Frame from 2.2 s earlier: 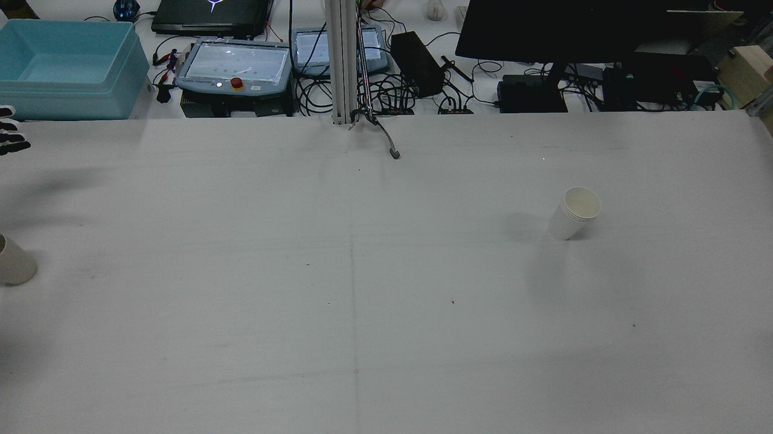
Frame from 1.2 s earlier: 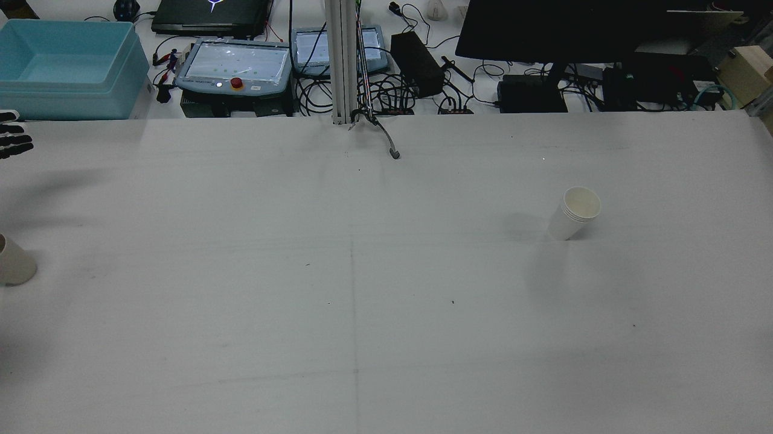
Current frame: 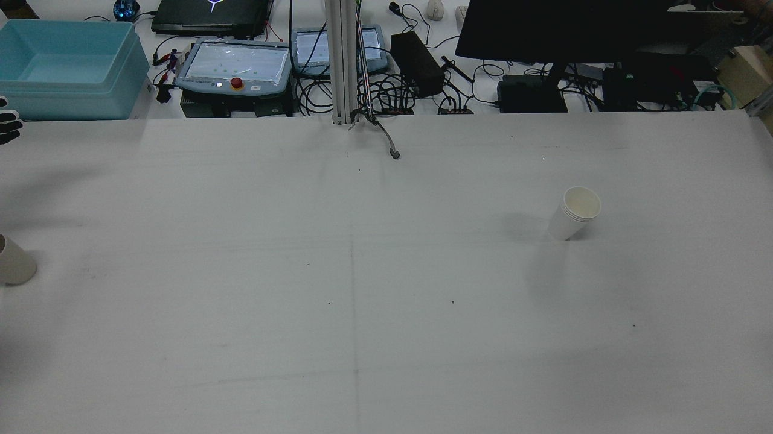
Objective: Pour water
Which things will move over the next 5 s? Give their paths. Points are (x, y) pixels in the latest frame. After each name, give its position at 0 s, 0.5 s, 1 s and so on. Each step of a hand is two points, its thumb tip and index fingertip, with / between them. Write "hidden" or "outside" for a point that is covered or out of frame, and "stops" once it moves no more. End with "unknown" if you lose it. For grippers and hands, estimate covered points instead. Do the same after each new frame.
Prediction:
left robot hand: (6, 101)/(18, 116) (27, 78)/(39, 94) (13, 79)/(26, 88) (2, 80)/(16, 83) outside outside outside outside outside outside (0, 272)/(22, 199)

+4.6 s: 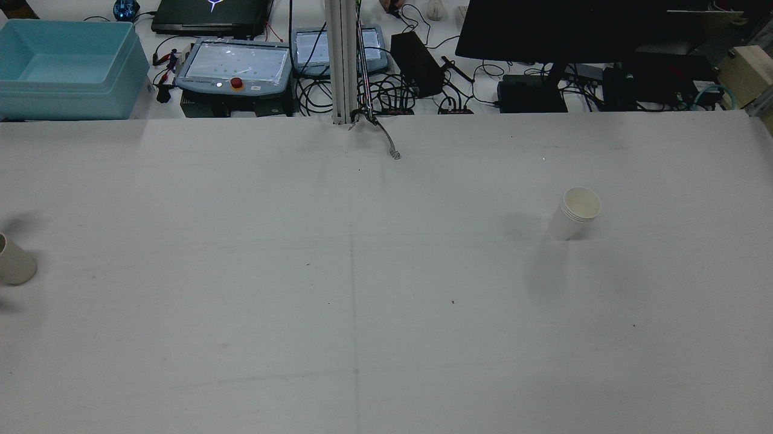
beige mug: (11, 259) (11, 259) (11, 258) (11, 257) (13, 253) (18, 245) (22, 240) (23, 240) (21, 242) (19, 245) (16, 248)
left robot hand: outside (0, 272)/(22, 200) (4, 273)/(23, 216) (8, 273)/(25, 232) (13, 269)/(27, 238) (22, 260)/(34, 230) (28, 255)/(40, 225) (29, 254)/(41, 224) (26, 256)/(38, 227) (24, 259)/(35, 230) (22, 262)/(33, 233)
right robot hand: outside outside outside outside outside outside outside (641, 134)/(646, 81) (630, 145)/(610, 106) (602, 175)/(602, 126) (581, 205)/(606, 140)

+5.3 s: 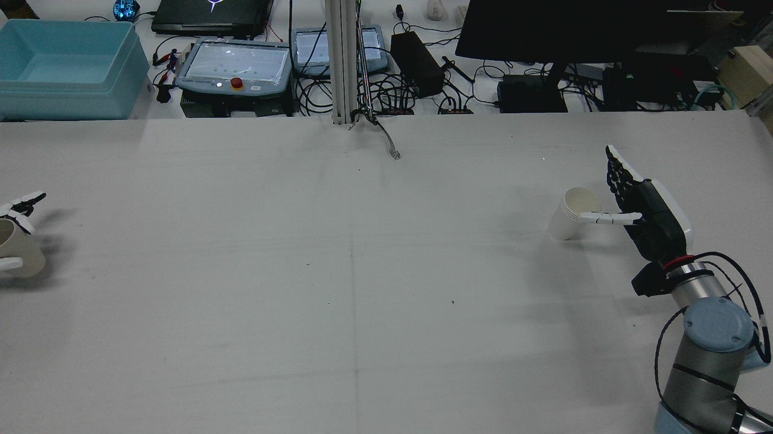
left robot hand: (22, 262)/(33, 234) (20, 263)/(31, 235) (18, 266)/(29, 237) (19, 266)/(29, 238) (21, 266)/(31, 239) (22, 266)/(33, 238) (24, 265)/(35, 237) (23, 266)/(34, 238) (22, 266)/(33, 238) (21, 268)/(33, 240) (37, 259)/(49, 232)
right robot hand: (580, 216)/(608, 147) (585, 217)/(610, 157) (579, 223)/(603, 166) (571, 227)/(595, 171) (568, 227)/(592, 173) (561, 226)/(584, 172) (556, 223)/(577, 171) (552, 220)/(567, 174) (551, 215)/(556, 186) (552, 215)/(558, 198) (558, 206)/(566, 188)

